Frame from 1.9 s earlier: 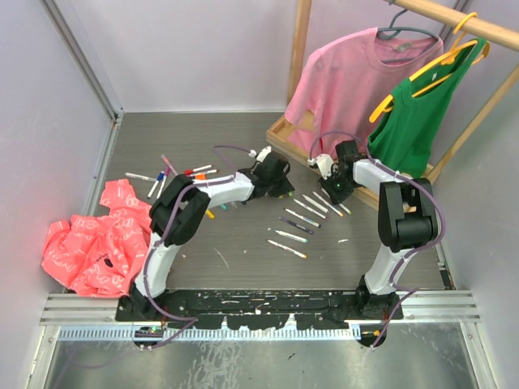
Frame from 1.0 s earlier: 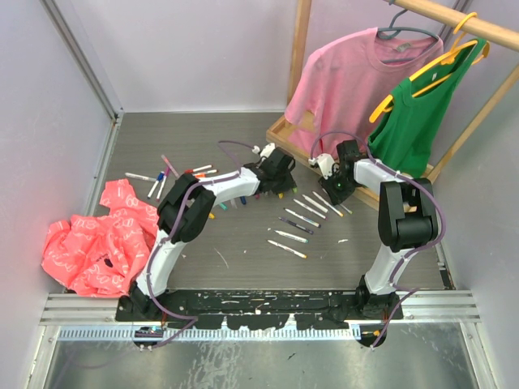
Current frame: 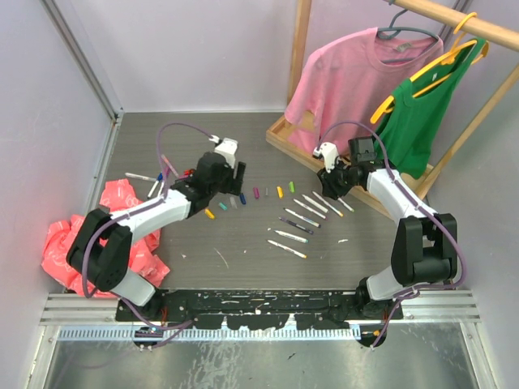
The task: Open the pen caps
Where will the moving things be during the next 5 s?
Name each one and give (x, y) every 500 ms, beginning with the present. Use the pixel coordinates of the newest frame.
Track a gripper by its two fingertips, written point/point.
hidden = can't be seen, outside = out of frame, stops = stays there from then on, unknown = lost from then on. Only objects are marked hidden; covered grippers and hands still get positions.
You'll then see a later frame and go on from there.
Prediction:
pink pen: (170, 166) (170, 166) (170, 166) (170, 166) (172, 167) (197, 170) (224, 172) (254, 193) (270, 197) (279, 198) (281, 196)
translucent pink pen cap: (165, 159) hidden hidden hidden hidden hidden (235, 160) (254, 178) (270, 182) (279, 182) (280, 181)
robot's left gripper: (221, 174)/(241, 180) (180, 175)/(204, 172) (166, 169)/(181, 161) (170, 172)/(178, 167) (173, 173)/(179, 170) (177, 169)/(178, 169) (208, 159)/(208, 158) (255, 205)/(256, 205) (271, 204)/(271, 204) (280, 207)/(280, 207) (281, 206)/(283, 207)
robot's right gripper: (324, 194)/(329, 188) (320, 195)/(325, 189) (319, 196)/(324, 189) (318, 196)/(323, 190) (318, 197)/(323, 191) (313, 199)/(317, 193) (291, 176)/(297, 168) (289, 196)/(294, 181) (280, 202)/(282, 190) (277, 200)/(278, 196) (275, 199)/(275, 198)

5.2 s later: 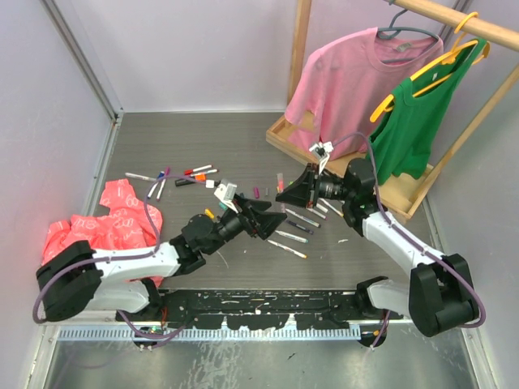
pink pen: (281, 194) (285, 199) (286, 201) (286, 202) (285, 201) (281, 195) (281, 192) (278, 188) (268, 181) (260, 178) (258, 178)
translucent pink pen cap: (280, 179) (281, 185) (281, 187) hidden hidden (272, 183) (273, 181) (270, 177) (261, 170) (253, 168) hidden
robot's left gripper: (271, 203)/(285, 213) (252, 190)/(269, 194) (263, 187)/(282, 185) (277, 186)/(286, 185) (280, 186)/(282, 186) (273, 177)/(275, 177) (274, 175)/(276, 175) (273, 174)/(275, 173) (257, 161)/(259, 161) (247, 160)/(248, 159) (243, 156)/(245, 155)
robot's right gripper: (277, 197)/(277, 195) (280, 201)/(280, 199) (280, 203)/(280, 201) (280, 203)/(280, 202) (279, 204)/(280, 203) (276, 208)/(278, 203) (276, 206)/(278, 202) (276, 203)/(277, 202) (265, 192)/(266, 190) (258, 189)/(259, 187) (255, 187)/(256, 184)

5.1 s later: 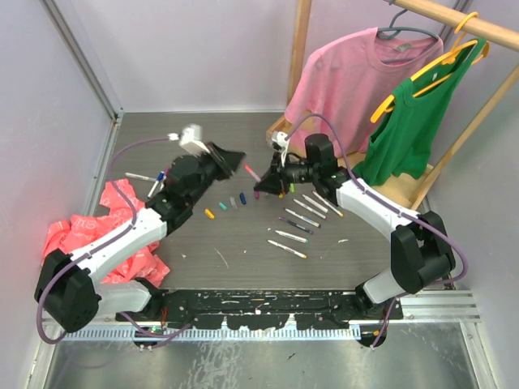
pink pen: (258, 178) (264, 210) (269, 244) (272, 261) stops
translucent pink pen cap: hidden (178, 125) (189, 191) (196, 226) (198, 225) (199, 220) stops
robot's left gripper: (237, 151)/(239, 150) (169, 114)/(170, 112) (188, 203)/(189, 201) (194, 227)/(196, 225) (194, 224)/(197, 221) (195, 222)/(199, 217) (187, 226)/(194, 218) (184, 228)/(194, 217) (181, 185)/(206, 180) (172, 177)/(189, 169) (177, 175)/(191, 167)
robot's right gripper: (255, 189)/(256, 187) (265, 224)/(265, 222) (271, 262)/(272, 259) (282, 263)/(282, 260) (282, 266)/(283, 259) (282, 267)/(283, 259) (281, 269)/(283, 257) (279, 266)/(281, 254) (277, 243)/(281, 229) (265, 206)/(270, 193) (272, 210)/(276, 200)

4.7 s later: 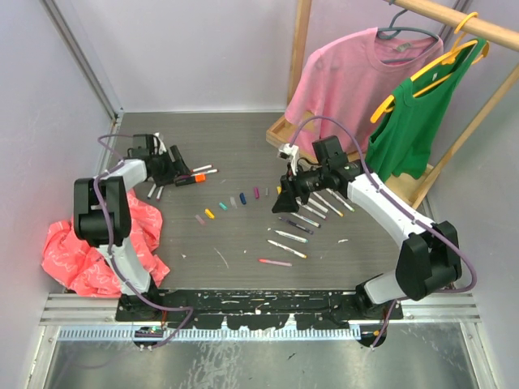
black and orange highlighter: (191, 180) (192, 180) (193, 182) (196, 184) (197, 184) (197, 183) (199, 178) (211, 178) (244, 188) (260, 188) (266, 190)
orange highlighter cap: (200, 177) (202, 177) (203, 177) (202, 175) (203, 175) (200, 174) (201, 168) (213, 167) (244, 175) (256, 175) (260, 177)
robot's left gripper: (175, 181)/(191, 173) (178, 177)/(192, 170) (181, 182)/(193, 175) (188, 192)/(201, 186) (187, 192)/(200, 191) (191, 188)/(199, 188) (196, 190)/(201, 189) (205, 179)/(209, 179) (243, 193)/(247, 194) (261, 194)/(265, 193) (267, 195)/(271, 193)
robot's right gripper: (272, 210)/(277, 200) (272, 210)/(276, 199) (273, 210)/(277, 199) (273, 210)/(277, 200) (274, 211)/(278, 201) (274, 211)/(278, 201) (274, 211)/(278, 202) (275, 207)/(279, 197) (279, 206)/(283, 191) (277, 206)/(283, 189) (271, 210)/(278, 195)

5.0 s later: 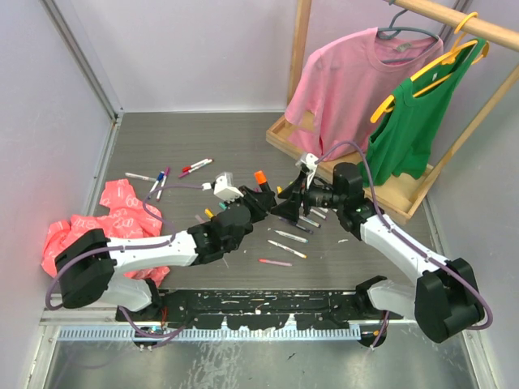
black and orange highlighter: (266, 190) (271, 191) (272, 189) (273, 187) (272, 196) (272, 201) (272, 202) (276, 207) (276, 205) (281, 206) (307, 233)
orange highlighter cap: (260, 177) (263, 179) (264, 178) (264, 176) (262, 186) (261, 191) (262, 192) (267, 197) (237, 145) (210, 140) (199, 176)
robot's left gripper: (267, 195)/(271, 193) (272, 197)/(275, 195) (272, 198)/(279, 193) (249, 200)/(268, 199) (246, 182)/(254, 187) (265, 186)/(266, 188) (266, 188)/(266, 188) (273, 196)/(273, 197) (265, 177)/(266, 178) (203, 111)/(204, 112) (193, 180)/(194, 179)
robot's right gripper: (271, 209)/(278, 195) (272, 206)/(277, 198) (275, 201)/(276, 200) (278, 197)/(279, 195) (277, 209)/(277, 206) (277, 211)/(277, 209) (277, 212)/(277, 210) (275, 218)/(274, 209) (268, 203)/(268, 201) (274, 212)/(274, 209) (315, 241)/(315, 237)

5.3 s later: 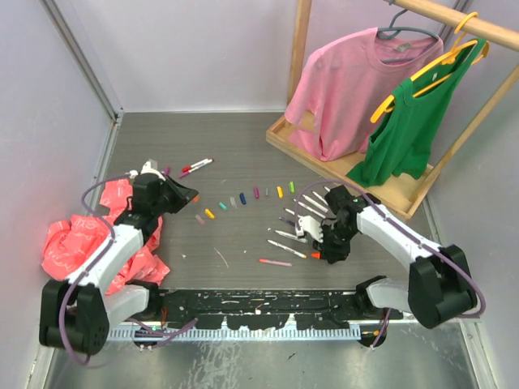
black and orange highlighter: (327, 256) (328, 268) (329, 269) (329, 270) (331, 267) (281, 231) (230, 194) (218, 176) (213, 178) (209, 185) (209, 187)
orange highlighter cap: (195, 198) (189, 205) (190, 208) (190, 208) (189, 205) (188, 199) (187, 192) (190, 183) (192, 177) stops
robot's left gripper: (193, 195)/(195, 193) (188, 202)/(189, 201) (189, 205)/(190, 203) (189, 207)/(190, 205) (188, 204)/(190, 202) (187, 191)/(189, 189) (185, 189)/(186, 187) (189, 182)/(191, 180) (193, 175)/(195, 174) stops
robot's right gripper: (329, 261)/(329, 258) (333, 273)/(332, 270) (334, 274)/(333, 269) (333, 274)/(333, 269) (335, 271)/(334, 267) (296, 219)/(297, 215) (219, 188)/(220, 185) (216, 179)/(218, 177) (212, 186)/(214, 184) (208, 190)/(210, 188) (208, 192)/(211, 189)

